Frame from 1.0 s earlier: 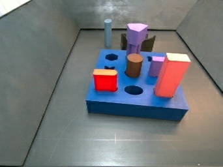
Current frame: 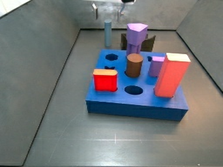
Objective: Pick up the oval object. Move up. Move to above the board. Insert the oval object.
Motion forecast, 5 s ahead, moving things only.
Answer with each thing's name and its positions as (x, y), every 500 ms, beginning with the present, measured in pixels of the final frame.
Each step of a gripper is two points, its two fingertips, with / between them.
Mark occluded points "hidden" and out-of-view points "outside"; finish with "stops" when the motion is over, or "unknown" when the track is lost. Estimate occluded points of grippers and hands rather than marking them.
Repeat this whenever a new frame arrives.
light blue oval peg: (108, 33) (108, 33) (108, 33) (108, 34) (108, 32) (106, 19) (100, 8) (98, 0) (100, 0) hidden hidden
gripper: (118, 22)/(99, 20) (119, 31)/(100, 29) (114, 31)/(106, 30) (114, 31)/(105, 31) (114, 29)/(105, 28) (113, 18)/(104, 18) (107, 4)/(97, 3) outside outside outside outside

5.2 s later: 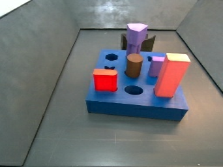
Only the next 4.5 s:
light blue oval peg: hidden (108, 0) (118, 9) (131, 26) (130, 48) (133, 59) (137, 70) (137, 72) (137, 72) (135, 71)
gripper: outside outside outside (146, 21)/(129, 17) (141, 53)/(130, 46) (148, 74)/(141, 65) (146, 76)/(142, 66) (143, 76)/(145, 67) (137, 78)/(142, 69) (140, 78)/(140, 68)

